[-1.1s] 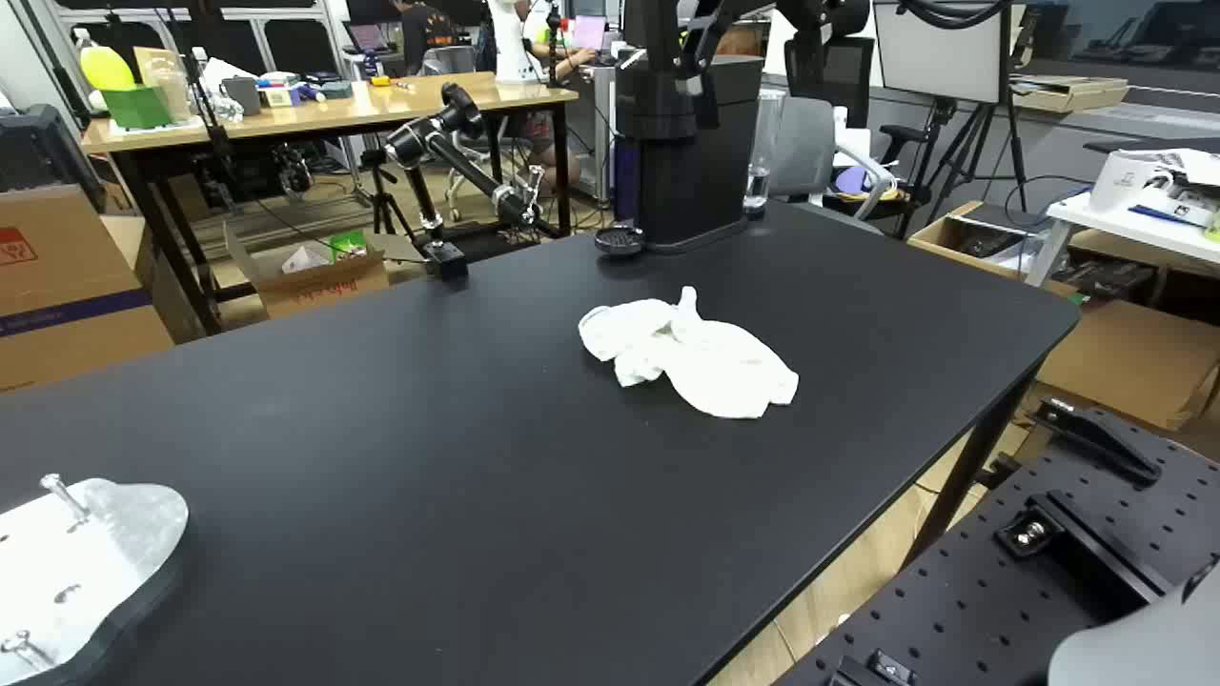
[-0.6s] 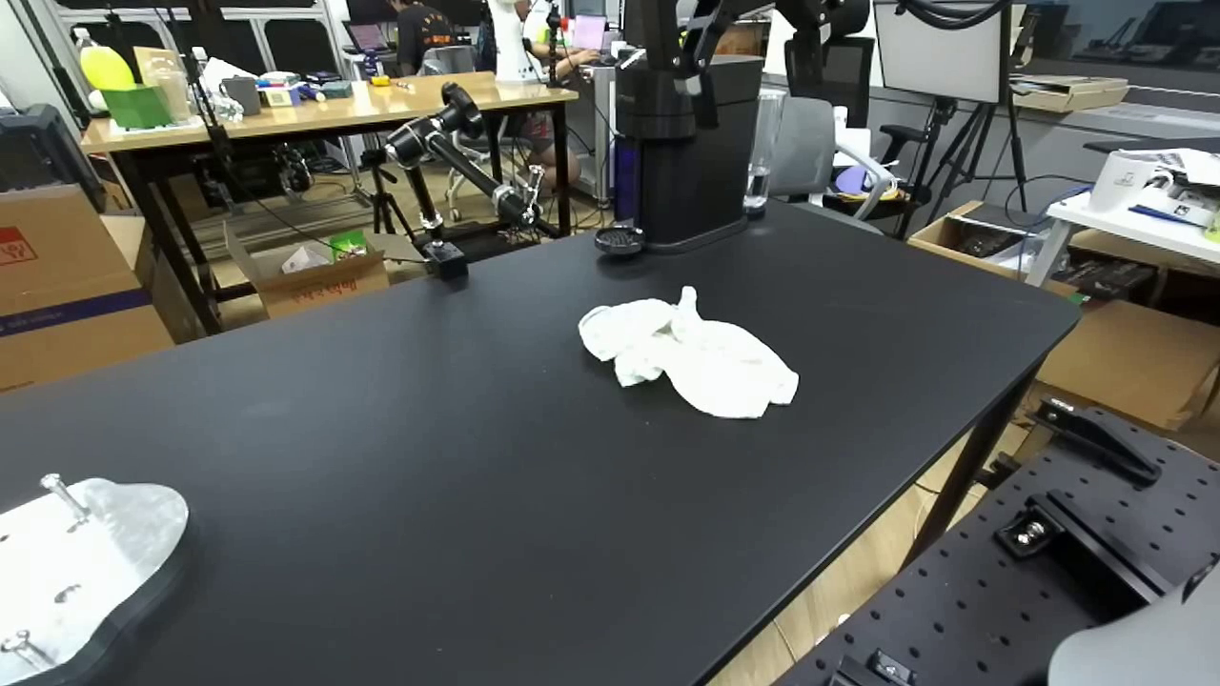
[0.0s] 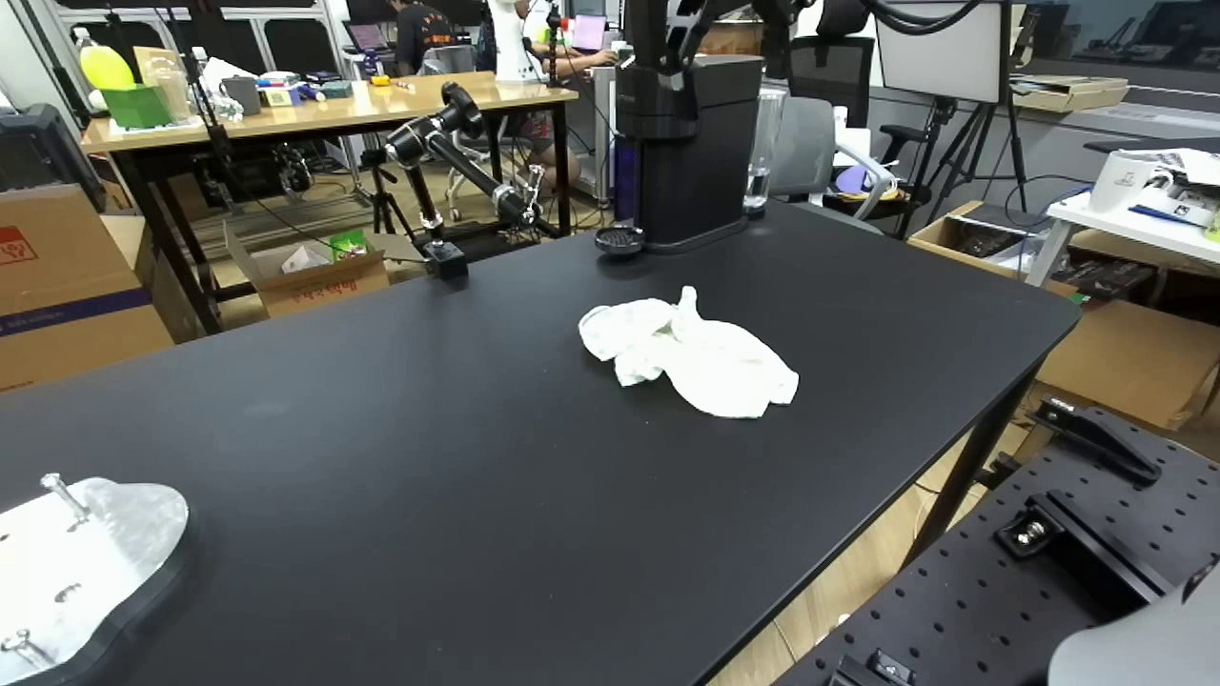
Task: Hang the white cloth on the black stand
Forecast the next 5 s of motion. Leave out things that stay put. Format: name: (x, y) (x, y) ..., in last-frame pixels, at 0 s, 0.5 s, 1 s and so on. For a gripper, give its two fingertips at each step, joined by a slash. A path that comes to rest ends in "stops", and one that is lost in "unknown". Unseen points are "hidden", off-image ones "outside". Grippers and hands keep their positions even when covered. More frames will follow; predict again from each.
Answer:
white cloth with green pattern: (690, 354) (690, 354) (690, 354) (690, 354) (690, 354) (690, 354) (690, 354) (687, 352) (677, 333) (655, 282) (591, 132)
black two-finger gripper: (673, 86)/(778, 72) (677, 134)/(741, 108) (683, 172)/(725, 134) (690, 229)/(717, 178) (697, 285)/(715, 231) (703, 330)/(720, 279) (704, 343)/(711, 322) (697, 329)/(701, 319) (680, 269)/(684, 260) (652, 160)/(658, 152) outside

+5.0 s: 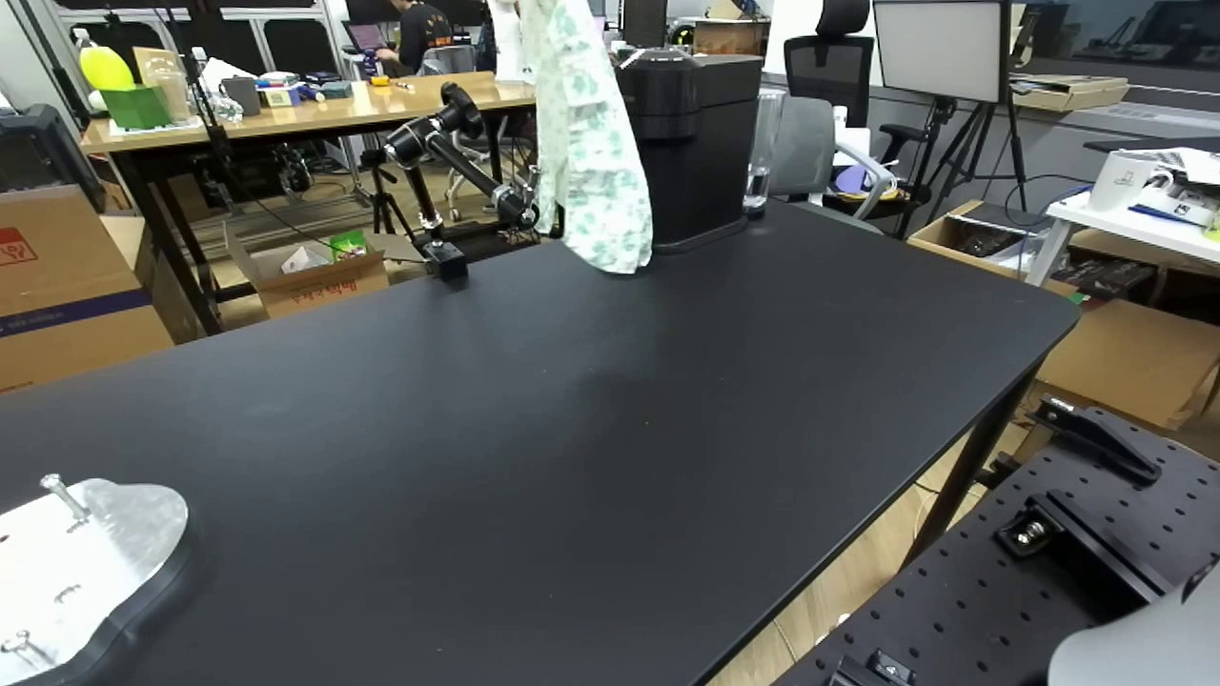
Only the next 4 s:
white cloth with green pattern: (591, 132) (512, 176) (498, 191) (488, 205) (483, 213) (485, 218) (496, 225) stops
black two-finger gripper: outside (465, 19)/(471, 13) (428, 58)/(435, 52) (390, 101)/(398, 95) (372, 157)/(380, 152) (366, 205)/(376, 198) (368, 234)/(395, 209) (351, 241)/(404, 190) (339, 242)/(402, 181)

